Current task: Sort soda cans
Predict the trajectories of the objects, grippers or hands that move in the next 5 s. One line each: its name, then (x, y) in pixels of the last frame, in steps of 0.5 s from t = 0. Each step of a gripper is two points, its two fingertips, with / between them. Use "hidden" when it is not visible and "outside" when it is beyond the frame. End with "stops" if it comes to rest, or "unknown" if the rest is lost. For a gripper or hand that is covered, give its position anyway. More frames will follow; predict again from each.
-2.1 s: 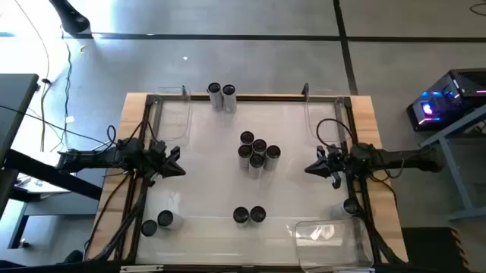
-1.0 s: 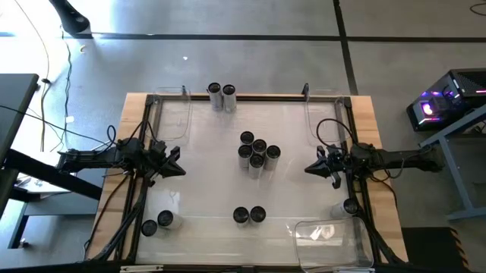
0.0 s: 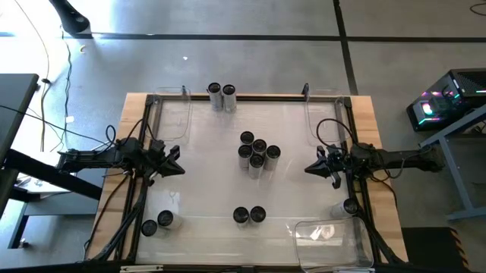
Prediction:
robot's left gripper: (185, 172)/(185, 172) (184, 167)/(184, 167) (177, 166)/(177, 166) (192, 166)/(192, 166) (193, 159)/(193, 159) (193, 156)/(193, 156) stops
robot's right gripper: (304, 170)/(304, 170) (304, 170)/(304, 170) (304, 170)/(304, 170) (304, 167)/(304, 167) (327, 142)/(327, 142) (322, 156)/(323, 155) (340, 190)/(347, 182) (346, 201)/(356, 191) (345, 207)/(356, 198) (346, 208)/(358, 198) (340, 209)/(352, 199)

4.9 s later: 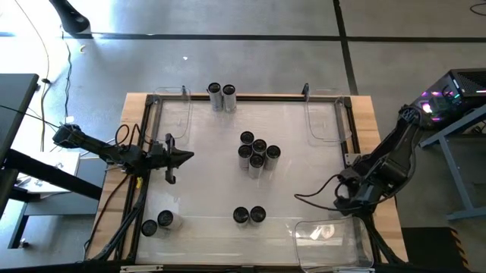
silver can with black top: (345, 209) hidden (336, 203) (314, 168) (306, 98) (319, 83) (305, 95) (297, 118) (299, 124) (309, 119) (318, 114)
robot's right gripper: (340, 209)/(352, 199) (342, 213)/(355, 202) (342, 210)/(351, 202) (318, 168)/(328, 161) (311, 101)/(323, 96) (322, 84)/(334, 80) (309, 96)/(318, 92) (301, 116)/(307, 109) (316, 120)/(326, 114) (327, 112)/(338, 107) (318, 114)/(328, 109)

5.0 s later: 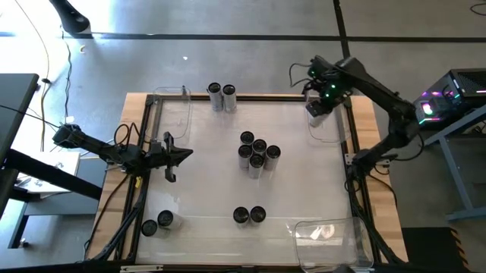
silver can with black top: (318, 114) (320, 115) (328, 115) (331, 126) (326, 130) stops
robot's right gripper: (318, 114)/(328, 109) (321, 114)/(328, 106) (329, 111)/(330, 100) (337, 128)/(335, 118) (329, 131)/(328, 120) (327, 134)/(325, 124) (325, 135)/(324, 124) (325, 135)/(324, 121) (319, 116)/(323, 101) (281, 148)/(282, 133) (271, 154)/(275, 139)

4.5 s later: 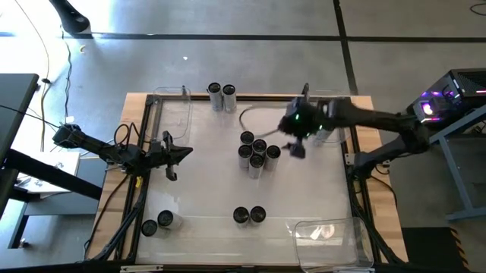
silver can with black top: (272, 158) (272, 158) (271, 159) (271, 159) (271, 159) (272, 159) (272, 159) (299, 129) (319, 125) (336, 128) (338, 132)
robot's right gripper: (281, 148)/(282, 133) (271, 154)/(275, 139) (273, 151)/(277, 136) (269, 161)/(272, 146) (268, 162)/(271, 147) (268, 160)/(271, 145) (267, 162)/(269, 150) (291, 126)/(299, 116) (325, 96)/(337, 89) (336, 113)/(348, 110) (335, 125)/(347, 123)

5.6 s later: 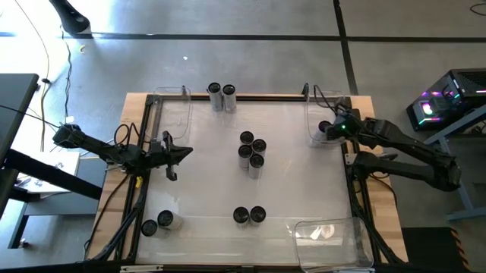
robot's right gripper: (332, 128)/(346, 126) (337, 123)/(351, 121) (316, 119)/(327, 112) (271, 163)/(274, 148) (261, 172)/(264, 157) (260, 180)/(262, 166) (258, 186)/(257, 171) (254, 176)/(255, 160) stops

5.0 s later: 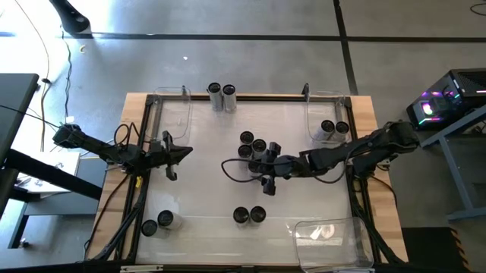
silver can with black top: (255, 171) (254, 170) (254, 172) (254, 171) (254, 172) (254, 172) (254, 172) (254, 172) (258, 171) (270, 165) (279, 160)
robot's right gripper: (251, 176)/(253, 161) (250, 171)/(254, 156) (249, 173)/(253, 158) (249, 175)/(253, 160) (247, 177)/(249, 163) (247, 179)/(249, 164) (247, 178)/(248, 162) (249, 175)/(251, 156) (249, 178)/(250, 160) (252, 172)/(253, 159) (289, 147)/(294, 137)

